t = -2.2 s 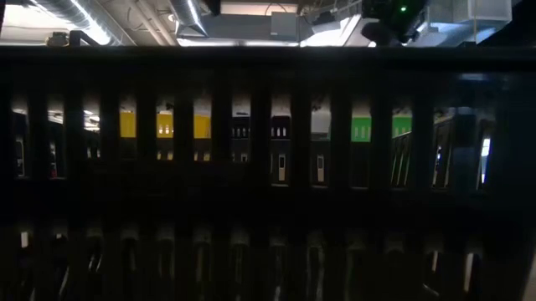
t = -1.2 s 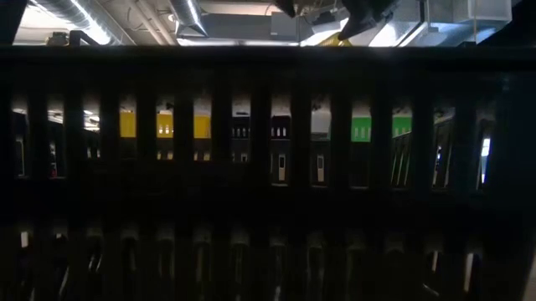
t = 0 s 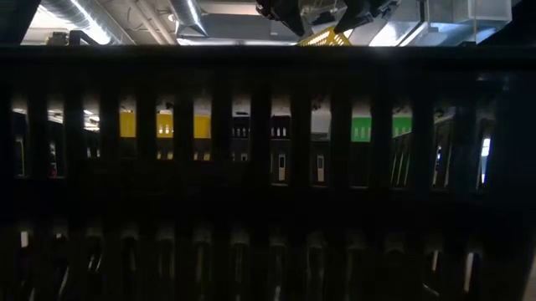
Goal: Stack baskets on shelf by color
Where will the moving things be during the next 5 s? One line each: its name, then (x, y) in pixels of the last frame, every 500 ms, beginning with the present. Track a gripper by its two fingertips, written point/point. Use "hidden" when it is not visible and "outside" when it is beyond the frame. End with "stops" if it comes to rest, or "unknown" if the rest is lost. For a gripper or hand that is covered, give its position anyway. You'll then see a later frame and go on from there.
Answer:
yellow plastic basket: (323, 56) (324, 56) (324, 56) (323, 55) (321, 57) (319, 59) (310, 62) (272, 58) (238, 46) (223, 41) (215, 39)
robot's left gripper: (302, 28)/(304, 29) (306, 36)/(308, 37) (301, 40)/(303, 41) (301, 42)/(303, 43) (301, 42)/(301, 42) (301, 41)/(301, 41) (286, 50)/(286, 50) (255, 38)/(255, 38) (229, 27)/(229, 27) (217, 13)/(217, 13) (225, 8)/(225, 8)
robot's right gripper: (335, 33)/(335, 33) (335, 32)/(335, 32) (335, 32)/(335, 32) (334, 31)/(334, 31) (334, 31)/(334, 31) (333, 30)/(334, 31) (332, 32)/(335, 32) (334, 25)/(337, 26) (337, 21)/(340, 21) (332, 16)/(335, 18) (330, 12)/(332, 14)

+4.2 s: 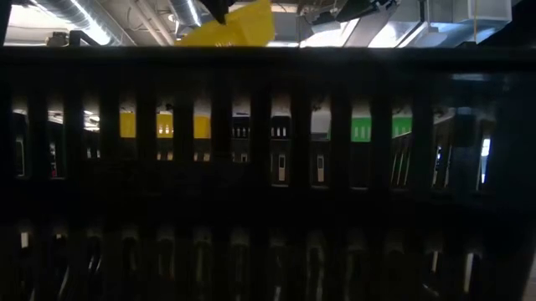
yellow plastic basket: (228, 42) (220, 40) (212, 39) (205, 37) (207, 37) (198, 46) (177, 66) (174, 88) (172, 107) (171, 116) (171, 124)
robot's left gripper: (224, 20)/(224, 20) (216, 13)/(216, 13) (225, 9)/(225, 9) (188, 16)/(188, 16) (189, 8)/(189, 8) (173, 24)/(173, 24) (151, 47)/(151, 47) (152, 67)/(152, 67) (162, 75)/(167, 75) (162, 76)/(170, 75) (171, 71)/(171, 71)
robot's right gripper: (337, 20)/(340, 21) (330, 12)/(332, 14) (330, 12)/(332, 14) (330, 12)/(332, 14) (332, 16)/(333, 17) (331, 17)/(333, 18) (329, 12)/(331, 13) (329, 10)/(331, 11) (329, 10)/(331, 11) (329, 10)/(331, 11) (332, 14)/(335, 14)

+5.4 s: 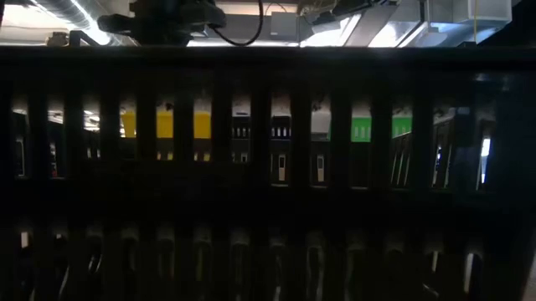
robot's left gripper: (164, 84)/(164, 84) (162, 87)/(162, 87) (182, 34)/(182, 34) (183, 19)/(183, 19) outside outside outside outside stops
robot's right gripper: (332, 14)/(335, 14) (333, 14)/(335, 14) outside outside outside outside outside/(320, 14) (295, 40)/(292, 57) (314, 93)/(306, 110) (301, 134)/(295, 145) (279, 168)/(277, 175)

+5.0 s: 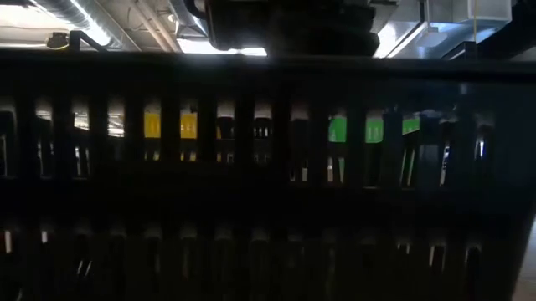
black plastic basket: (261, 178) (257, 102) (252, 25) (255, 19) (259, 42) (262, 55) (263, 89) (260, 113) (257, 124) (259, 135) (259, 135)
robot's right gripper: (279, 168)/(277, 175) (273, 167)/(273, 168) (305, 25)/(305, 26) (291, 7)/(292, 7) (291, 47)/(291, 47) (295, 55)/(295, 55) (299, 88)/(299, 88) (291, 108)/(297, 109) (292, 94)/(302, 96) (287, 46)/(295, 47) (299, 21)/(304, 23)

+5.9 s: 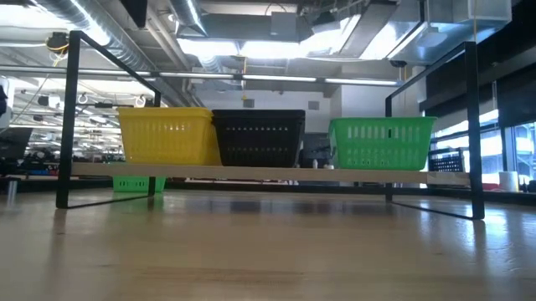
robot's left gripper: (145, 27)/(145, 27) (141, 55)/(141, 55) (149, 81)/(149, 81) (147, 91)/(147, 91) (152, 94)/(156, 94) (167, 130)/(171, 129) (170, 151)/(175, 150) (169, 155)/(174, 155) (168, 165)/(173, 165) (166, 173)/(171, 173) (181, 166)/(181, 166)

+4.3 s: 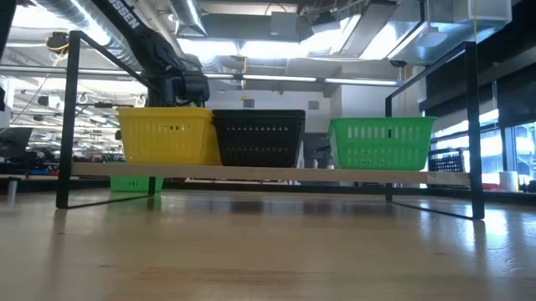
green plastic basket: (137, 176) (143, 175) hidden (281, 64) (282, 57) (281, 57) (282, 56) (283, 57) (288, 59) (292, 60) (294, 60)
robot's left gripper: (166, 171)/(171, 171) (168, 173)/(169, 173) (217, 132)/(217, 132) (265, 59)/(265, 59) (265, 54)/(265, 54) (263, 54)/(263, 54) (263, 51)/(263, 51) (264, 50)/(264, 50) (264, 50)/(264, 50) (272, 54)/(270, 56) (276, 51)/(273, 53)
robot's right gripper: outside outside outside outside outside (330, 18)/(324, 17) (316, 34)/(309, 33) (318, 42)/(310, 42) (312, 44)/(311, 44) stops

